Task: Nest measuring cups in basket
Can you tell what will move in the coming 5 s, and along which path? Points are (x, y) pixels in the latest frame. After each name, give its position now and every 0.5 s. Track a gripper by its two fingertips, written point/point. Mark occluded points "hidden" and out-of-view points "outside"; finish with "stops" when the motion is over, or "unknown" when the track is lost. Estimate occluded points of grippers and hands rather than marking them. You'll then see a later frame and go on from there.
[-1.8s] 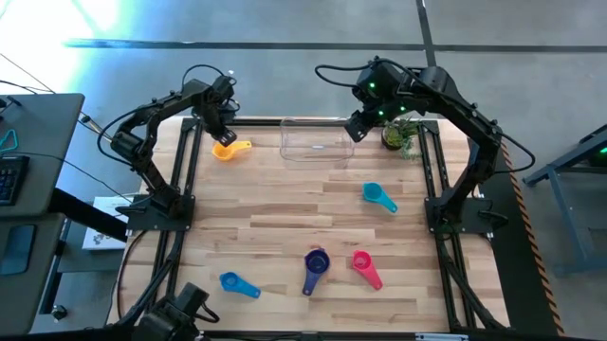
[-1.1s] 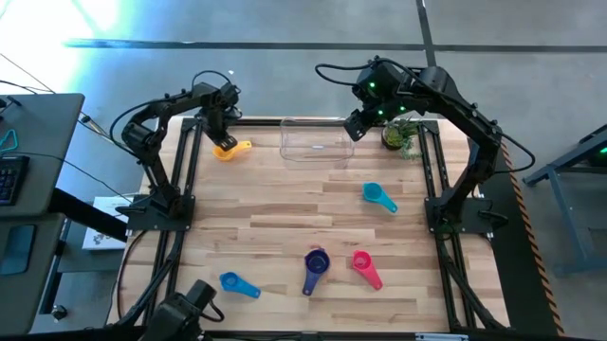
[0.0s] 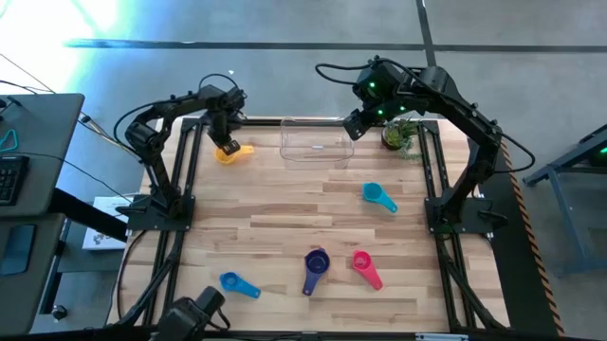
yellow measuring cup: (231, 152) (238, 175) (245, 198) (254, 218) (266, 232) (278, 245) (294, 256) (311, 267) stops
robot's left gripper: (220, 148)/(220, 148) (225, 156)/(225, 157) (229, 181)/(229, 181) (244, 208)/(244, 209) (255, 219)/(255, 220) (286, 226)/(286, 226) (306, 240)/(306, 241) (319, 250)/(318, 250) stops
robot's right gripper: (349, 125)/(356, 120) (349, 125)/(356, 120) (348, 128)/(354, 123) (348, 128)/(355, 124) (347, 131)/(354, 128) (344, 133)/(353, 132) (343, 120)/(352, 121) (338, 124)/(347, 125) stops

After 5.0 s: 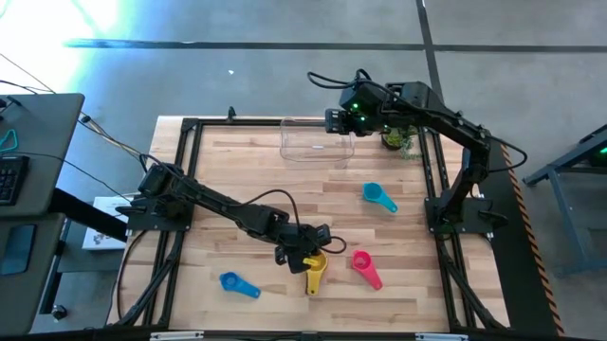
robot's left gripper: (320, 254)/(318, 254) (313, 239)/(313, 240) (291, 222)/(291, 223) (261, 206)/(261, 206) (241, 201)/(241, 201) (237, 200)/(237, 200) (228, 204)/(228, 204) (225, 202)/(225, 202) stops
robot's right gripper: (337, 128)/(346, 128) (335, 134)/(344, 133) (342, 162)/(350, 159) (338, 202)/(347, 198) (335, 239)/(344, 236) (335, 266)/(344, 264) (333, 282)/(342, 281) (326, 292)/(336, 291) (322, 286)/(331, 285) (322, 284)/(331, 284) (323, 258)/(333, 256)

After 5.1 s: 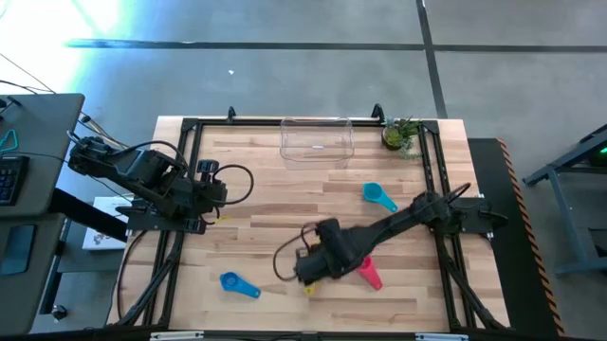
teal measuring cup: (378, 196) (378, 196) (378, 196) (378, 196) (378, 196) (378, 196) (378, 196) (378, 196) (379, 199) (372, 203) (354, 215)
robot's left gripper: (223, 201)/(223, 202) (224, 198)/(224, 198) (226, 190)/(226, 190) (226, 185)/(226, 185) (227, 183)/(227, 183) (230, 183)/(230, 183) (230, 182)/(230, 182) (230, 182)/(230, 182) (230, 182)/(230, 182) (230, 178)/(230, 178) (230, 170)/(230, 170)
robot's right gripper: (321, 249)/(331, 247) (318, 201)/(326, 195) (344, 164)/(350, 157) (376, 168)/(383, 162) (379, 183)/(385, 178) (376, 187)/(383, 181) (376, 189)/(383, 182) (379, 188)/(380, 187) (382, 190)/(382, 190) (378, 194)/(378, 194) (359, 208)/(359, 208)

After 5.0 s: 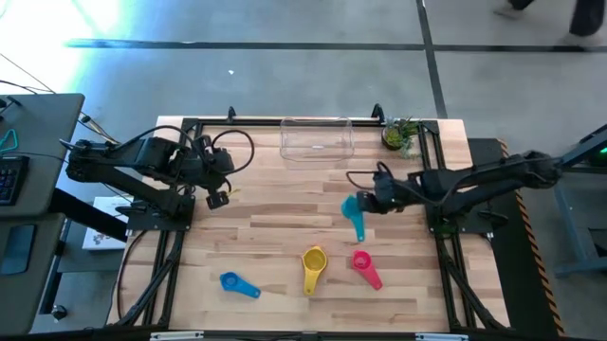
teal measuring cup: (354, 215) (335, 223) (320, 241) (314, 261) (313, 263) stops
robot's right gripper: (359, 208)/(359, 208) (340, 218)/(340, 218) (330, 232)/(330, 232) (322, 255)/(322, 255) (321, 261)/(321, 261) (322, 260)/(322, 260) (325, 259)/(325, 259) (323, 259)/(327, 260) (322, 276)/(327, 277) (323, 286)/(328, 287) (317, 282)/(322, 283)

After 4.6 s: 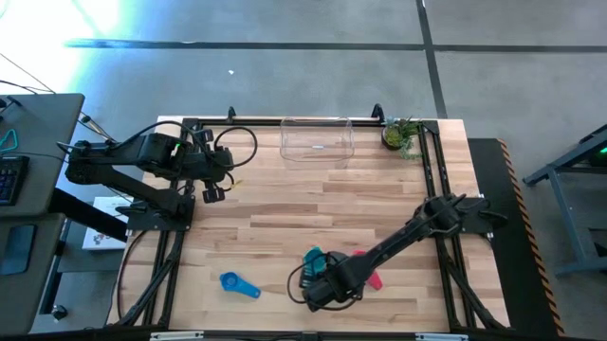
robot's left gripper: (227, 164)/(227, 164) (228, 164)/(228, 164) (228, 164)/(228, 164) (228, 168)/(228, 168) (235, 187)/(235, 187) (253, 204)/(253, 204) (277, 231)/(278, 232) (289, 269)/(289, 269) (292, 281)/(292, 281) (298, 284)/(298, 284) (308, 284)/(308, 284)
robot's right gripper: (322, 286)/(327, 287) (316, 281)/(321, 282) (331, 281)/(336, 282) (358, 272)/(363, 272) (378, 243)/(383, 242) (396, 229)/(402, 229) (396, 221)/(401, 220) (393, 219)/(398, 219) (387, 222)/(392, 222) stops

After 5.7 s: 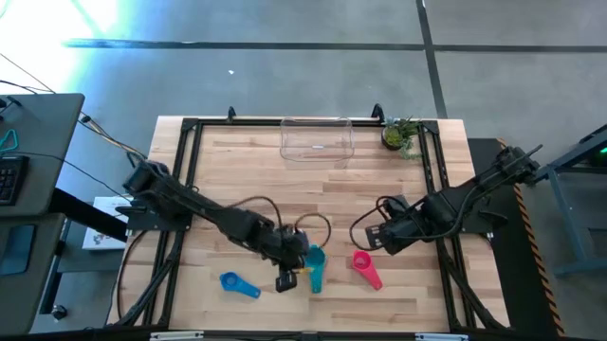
pink measuring cup: (366, 268) (366, 268) (366, 268) (366, 268) (366, 268) (366, 268) (364, 267) (363, 268) (351, 261) (332, 247) (322, 237)
robot's left gripper: (302, 266)/(302, 266) (280, 228)/(280, 228) (265, 199)/(265, 199) (262, 190)/(262, 190) (263, 184)/(263, 184) (263, 182)/(263, 183) (263, 181)/(263, 181) (263, 181)/(263, 182) (251, 184)/(251, 184) (241, 185)/(241, 185) (231, 184)/(231, 185)
robot's right gripper: (382, 237)/(387, 236) (376, 248)/(384, 245) (370, 250)/(377, 246) (368, 254)/(374, 250) (367, 255)/(373, 251) (367, 253)/(373, 249) (367, 255)/(372, 252) (370, 255)/(370, 255) (356, 253)/(356, 253) (339, 234)/(339, 234) (323, 229)/(323, 229)

